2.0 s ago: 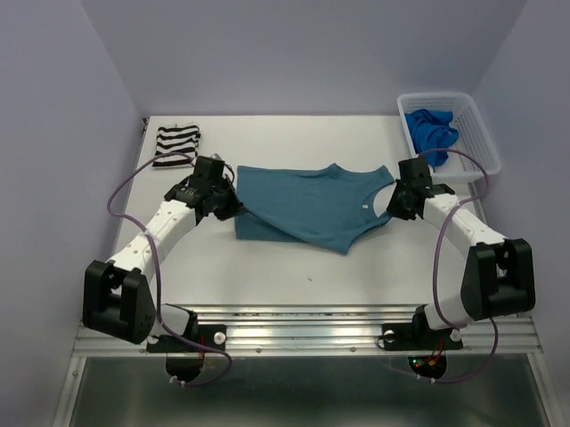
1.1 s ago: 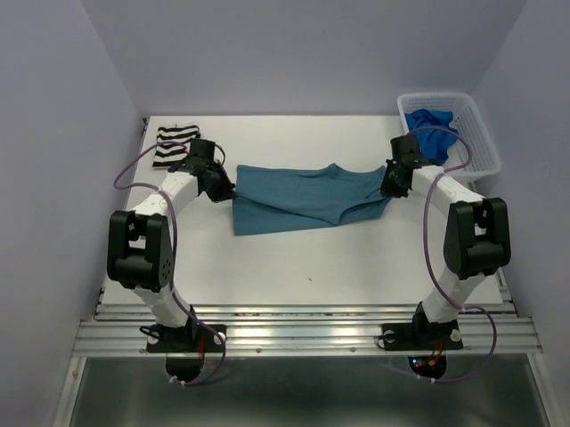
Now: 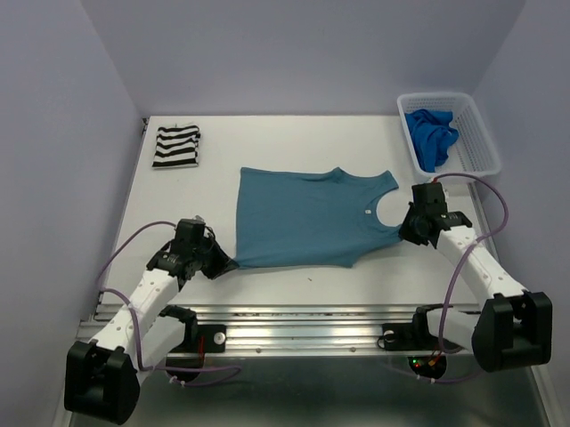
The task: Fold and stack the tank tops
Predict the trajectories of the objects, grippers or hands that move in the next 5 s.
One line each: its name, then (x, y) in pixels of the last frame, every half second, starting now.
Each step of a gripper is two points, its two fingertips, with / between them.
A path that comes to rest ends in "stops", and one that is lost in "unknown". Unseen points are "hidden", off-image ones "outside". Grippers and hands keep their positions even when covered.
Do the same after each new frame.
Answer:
teal tank top: (310, 219) (310, 220) (310, 221) (310, 222) (310, 222) (312, 226) (315, 227) (317, 220) (317, 221) (317, 224) (317, 233)
robot's left gripper: (237, 265)/(237, 265) (238, 266)/(238, 266) (225, 277)/(246, 259) (225, 277)/(245, 258) (240, 276)/(241, 274) (241, 272)/(241, 272) (242, 273)/(242, 273) (245, 247)/(245, 247) (244, 223)/(244, 223) (245, 226)/(245, 226) (242, 282)/(242, 282)
robot's right gripper: (403, 236)/(405, 236) (385, 233)/(410, 244) (368, 230)/(394, 238) (333, 270)/(360, 265) (337, 268)/(345, 267) (354, 278)/(354, 278) (356, 277)/(356, 277) (359, 243)/(359, 243) (356, 228)/(356, 228) (353, 236)/(353, 236) (359, 282)/(359, 282)

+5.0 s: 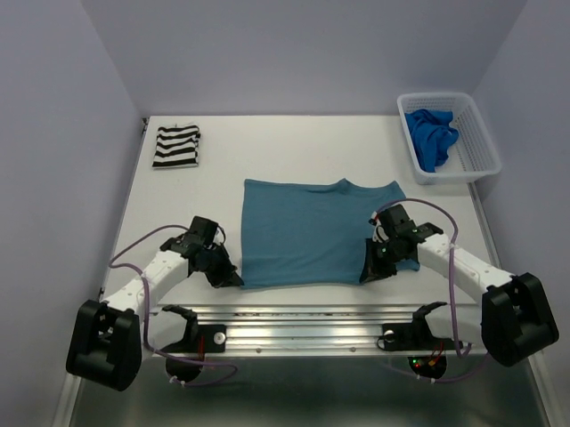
teal tank top: (317, 233) (317, 236) (317, 236) (316, 222) (314, 199) stops
robot's left gripper: (242, 282)/(242, 282) (239, 297)/(263, 282) (253, 215)/(279, 204) (251, 190)/(274, 180) (250, 161)/(271, 150) (228, 183)/(253, 172) (240, 269)/(264, 255) (248, 266)/(263, 256) (256, 257)/(256, 257) (251, 249)/(251, 249) (251, 240)/(251, 240)
robot's right gripper: (359, 282)/(359, 282) (352, 274)/(379, 279) (348, 214)/(376, 217) (343, 189)/(369, 191) (337, 170)/(361, 171) (366, 164)/(394, 170) (395, 196)/(420, 211) (399, 206)/(422, 224) (395, 215)/(415, 230) (399, 219)/(405, 224) (401, 222)/(402, 223)

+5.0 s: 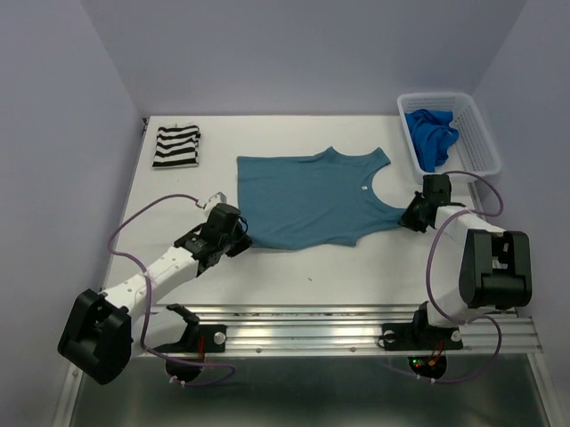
teal tank top: (312, 199) (311, 194) (311, 186) (310, 183) (314, 193) (317, 204) (316, 206) (316, 206) (316, 206) (318, 214) (319, 218)
robot's left gripper: (251, 240)/(251, 240) (248, 225)/(248, 225) (246, 202)/(246, 202) (241, 191)/(241, 191) (240, 230)/(240, 230) (241, 247)/(241, 247) (250, 254)/(250, 254) (248, 248)/(248, 248) (248, 249)/(248, 249) (247, 255)/(247, 255) (247, 258)/(247, 258)
robot's right gripper: (401, 222)/(402, 223) (403, 199)/(404, 200) (403, 180)/(404, 180) (399, 172)/(400, 173) (412, 203)/(413, 204) (412, 218)/(413, 219) (403, 214)/(419, 223) (349, 249)/(367, 252) (344, 250)/(351, 251) (356, 260)/(356, 260) (359, 263)/(359, 263)

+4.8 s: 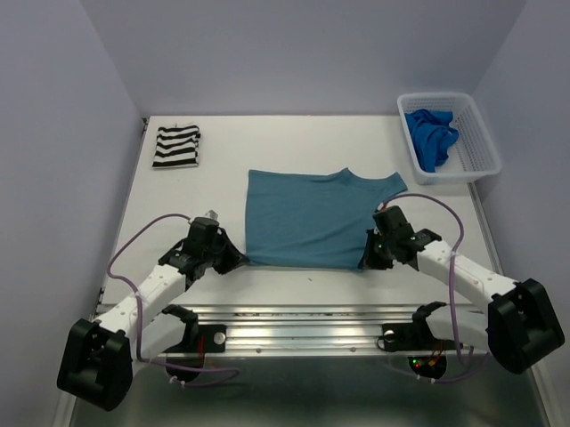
teal tank top: (319, 220) (319, 215) (320, 210) (320, 209) (320, 209) (320, 209) (320, 209) (320, 209) (319, 209) (316, 208) (314, 207)
robot's left gripper: (247, 260)/(247, 260) (250, 245)/(250, 245) (248, 224)/(248, 224) (246, 216)/(246, 216) (232, 213)/(255, 202) (240, 209)/(265, 198) (250, 221)/(274, 211) (252, 223)/(276, 213) (251, 221)/(275, 212) (244, 216)/(268, 205) (238, 218)/(263, 208)
robot's right gripper: (359, 266)/(359, 266) (354, 247)/(354, 247) (352, 231)/(352, 231) (354, 224)/(354, 224) (350, 210)/(361, 211) (382, 222)/(410, 232) (398, 245)/(418, 256) (409, 244)/(409, 244) (402, 225)/(419, 234) (396, 248)/(412, 257) (384, 245)/(400, 253)

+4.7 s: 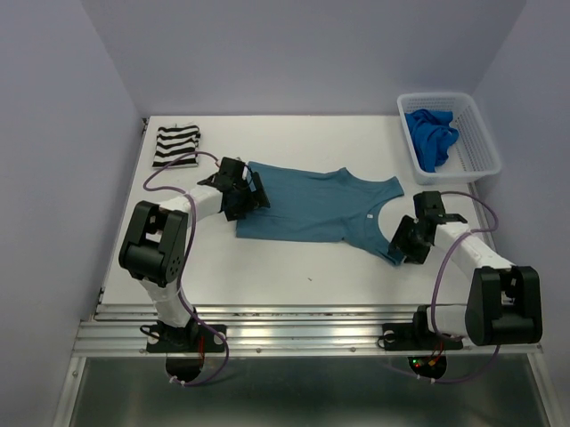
teal tank top: (314, 207) (314, 208) (313, 208) (313, 208) (314, 209) (315, 213) (316, 220) stops
robot's left gripper: (245, 216)/(268, 205) (226, 216)/(251, 205) (234, 213)/(247, 206) (242, 213)/(242, 213) (240, 215)/(240, 215) (243, 240)/(243, 240) (236, 275)/(248, 268) (231, 275)/(254, 261) (247, 265)/(251, 263) (250, 262)/(250, 262) (254, 253)/(254, 253)
robot's right gripper: (390, 252)/(404, 260) (377, 250)/(393, 257) (369, 249)/(386, 253) (334, 218)/(348, 217) (335, 222)/(335, 222) (347, 246)/(347, 246) (358, 273)/(366, 276) (393, 235)/(419, 253) (402, 248)/(425, 266) (408, 253)/(415, 259) (409, 245)/(409, 246)

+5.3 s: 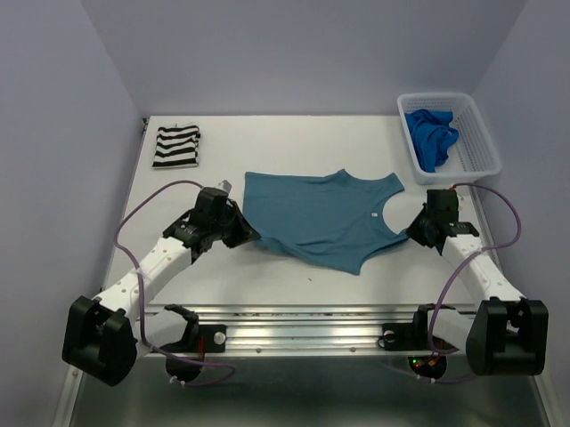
teal tank top: (318, 219) (318, 213) (319, 208) (319, 203) (318, 202) (318, 201) (318, 201) (320, 204) (321, 208) (322, 207) (325, 204)
robot's left gripper: (259, 235)/(259, 235) (250, 214)/(250, 214) (243, 208)/(243, 208) (241, 211)/(241, 211) (237, 211)/(237, 211) (236, 210)/(236, 210) (236, 220)/(236, 220) (254, 245)/(254, 245) (252, 246)/(252, 246) (251, 230)/(251, 230) (254, 219)/(254, 219)
robot's right gripper: (410, 233)/(410, 233) (411, 208)/(411, 208) (411, 195)/(411, 195) (408, 190)/(408, 190) (407, 180)/(407, 180) (406, 178)/(406, 178) (418, 181)/(418, 181) (429, 204)/(429, 204) (426, 209)/(426, 210) (423, 200)/(423, 200) (425, 202)/(426, 202)

